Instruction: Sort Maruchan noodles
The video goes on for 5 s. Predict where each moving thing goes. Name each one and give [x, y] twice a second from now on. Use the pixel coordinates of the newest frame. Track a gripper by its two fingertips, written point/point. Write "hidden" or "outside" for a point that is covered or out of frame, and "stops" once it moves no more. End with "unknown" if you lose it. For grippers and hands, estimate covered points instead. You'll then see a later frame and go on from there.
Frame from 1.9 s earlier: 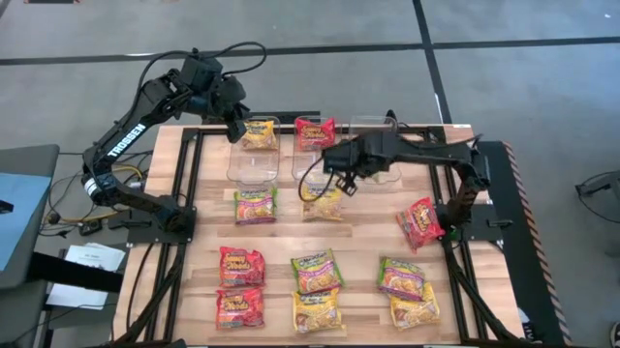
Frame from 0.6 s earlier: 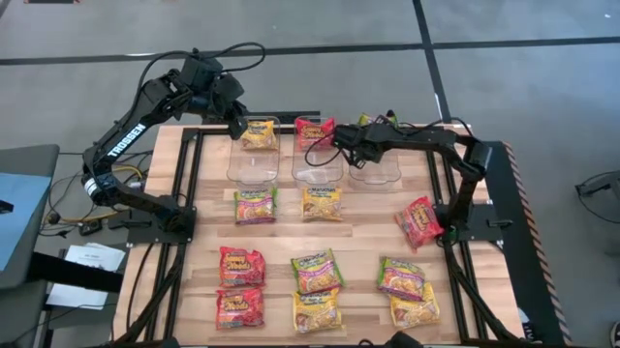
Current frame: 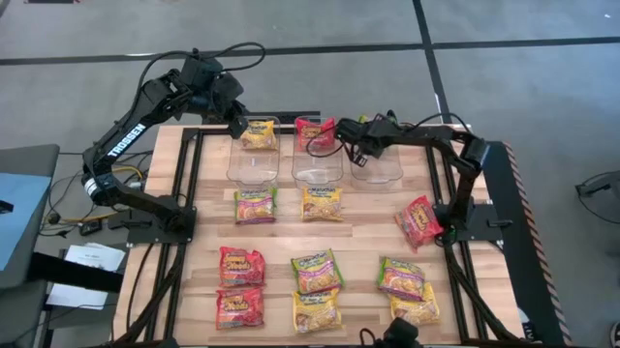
green and pink noodle packet: [374, 131] [373, 132] hidden [369, 145] [369, 145] [369, 146] [369, 146] [370, 146] [372, 147] [372, 143] [370, 139]
robot's right gripper: [372, 136]/[372, 136] [371, 138]/[372, 135] [368, 143]/[372, 136] [361, 141]/[367, 134] [365, 138]/[372, 136] [364, 144]/[372, 141] [364, 152]/[374, 147] [366, 150]/[370, 148] [371, 150]/[372, 149] [372, 147]/[372, 146] [372, 137]/[373, 137]

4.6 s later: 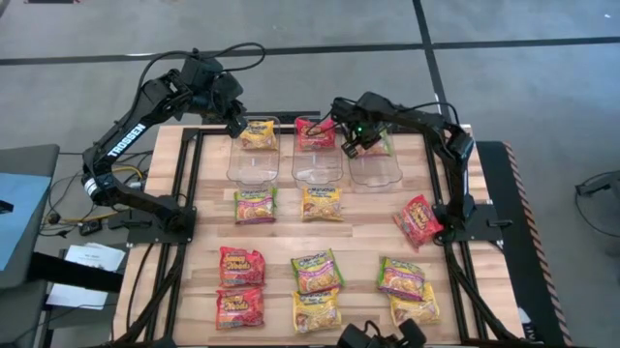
green and pink noodle packet: [372, 142] [370, 139] [368, 135] [366, 131] [365, 131] [364, 133] [363, 135] [363, 138] stops
robot's left gripper: [242, 104]/[245, 109] [242, 104]/[245, 109] [242, 104]/[245, 109] [242, 104]/[245, 108] [242, 104]/[245, 108] [242, 104]/[245, 108] [242, 104]/[245, 108] [242, 104]/[245, 108] [242, 104]/[245, 108] [238, 103]/[242, 108] [230, 120]/[233, 123]
robot's right gripper: [372, 145]/[372, 145] [369, 134]/[369, 134] [367, 127]/[367, 127] [366, 131]/[368, 129] [363, 130]/[370, 126] [360, 132]/[369, 127] [361, 132]/[370, 127] [362, 133]/[370, 127] [363, 134]/[371, 128] [356, 131]/[364, 124] [347, 145]/[354, 136]

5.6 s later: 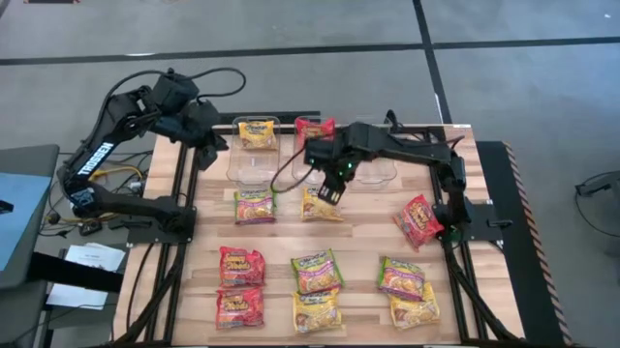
yellow noodle packet: [317, 309] [317, 309] [317, 309] [317, 309] [317, 309] [317, 309] [317, 309] [316, 309] [315, 307] [312, 290] [305, 248]
robot's left gripper: [226, 143]/[228, 147] [224, 144]/[226, 149] [223, 145]/[225, 150] [218, 150]/[219, 155] [218, 150]/[219, 155] [218, 150]/[219, 155] [217, 151]/[218, 156] [217, 151]/[218, 156] [217, 151]/[218, 156] [217, 149]/[218, 154] [215, 146]/[217, 151]
robot's right gripper: [333, 188]/[339, 178] [332, 221]/[335, 210] [322, 237]/[323, 226] [305, 255]/[307, 241] [304, 295]/[304, 277] [308, 314]/[308, 297] [312, 315]/[312, 298] [323, 315]/[324, 299] [320, 310]/[320, 309] [315, 300]/[315, 300] [310, 273]/[310, 273]

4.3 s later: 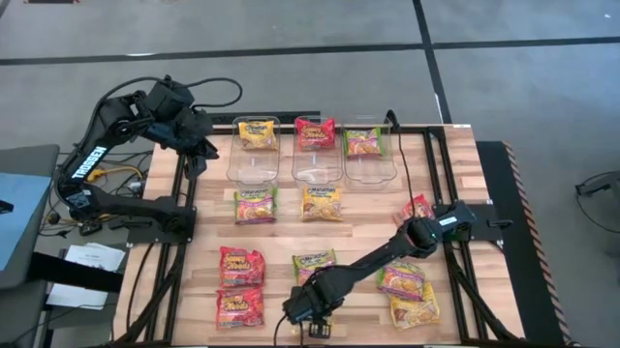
yellow noodle packet: [315, 306] [308, 265] [301, 223] [294, 181] [291, 169] [287, 158] [276, 148] [273, 140] [273, 140] [272, 140] [266, 137]
robot's left gripper: [217, 151]/[218, 156] [215, 146]/[216, 151] [217, 144]/[218, 149] [214, 139]/[216, 144] [209, 143]/[212, 148] [217, 145]/[220, 149] [225, 130]/[228, 135] [247, 131]/[247, 135] [245, 121]/[244, 126] [242, 118]/[242, 127] [236, 121]/[240, 130]
robot's right gripper: [320, 307]/[320, 307] [311, 289]/[311, 289] [309, 236]/[309, 236] [308, 178]/[308, 178] [308, 160]/[308, 159] [308, 153]/[308, 152] [294, 140]/[294, 140] [294, 134]/[294, 134] [294, 135]/[294, 134] [294, 137]/[294, 136] [285, 137]/[284, 136]

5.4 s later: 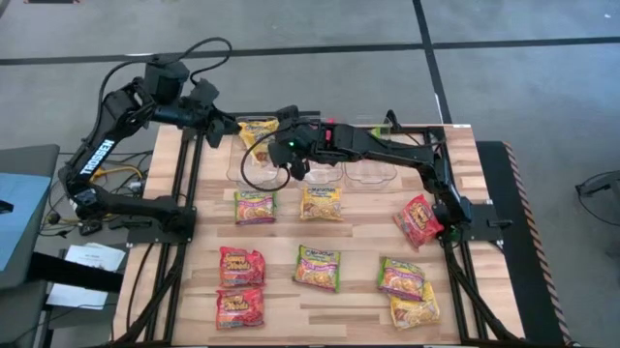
yellow noodle packet: [262, 134] [260, 130] [263, 126] [263, 124] [262, 127] [264, 122] [264, 121] [263, 120] [259, 120] [252, 119] [251, 121]
robot's left gripper: [235, 119]/[240, 126] [240, 117]/[245, 122] [246, 121]/[249, 125] [247, 122]/[250, 126] [246, 123]/[249, 127] [246, 124]/[250, 128] [249, 125]/[251, 128] [251, 126]/[251, 126] [250, 122]/[250, 122] [244, 120]/[244, 120] [242, 124]/[242, 124]
robot's right gripper: [277, 137]/[277, 137] [274, 130]/[274, 129] [275, 126]/[275, 126] [274, 124]/[274, 123] [276, 126]/[276, 126] [273, 122]/[273, 122] [270, 121]/[270, 121] [270, 121]/[270, 121] [272, 121]/[272, 113] [286, 104]/[288, 91] [328, 60]/[335, 47]

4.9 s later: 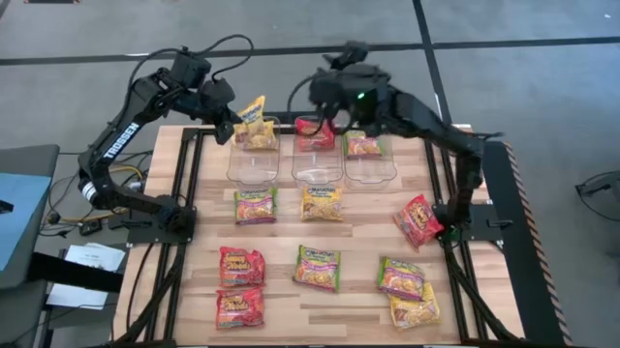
yellow noodle packet: [250, 119] [256, 128] [263, 135] [264, 141] [261, 146] [257, 149] stops
robot's left gripper: [242, 120]/[242, 121] [251, 130]/[251, 130] [256, 133]/[256, 134] [253, 135]/[253, 135] [248, 131]/[249, 132] [243, 127]/[246, 132] [248, 119]/[252, 124] [261, 120]/[264, 126] [247, 139]/[249, 146] [231, 154]/[232, 161] [229, 167]/[229, 175]
robot's right gripper: [318, 69]/[324, 55] [352, 49]/[362, 36] [354, 54]/[363, 42] [354, 54]/[363, 42] [354, 54]/[364, 41] [354, 54]/[364, 41] [352, 58]/[361, 45] [354, 108]/[361, 95] [351, 145]/[356, 133] [334, 195]/[339, 179] [332, 252]/[338, 235]

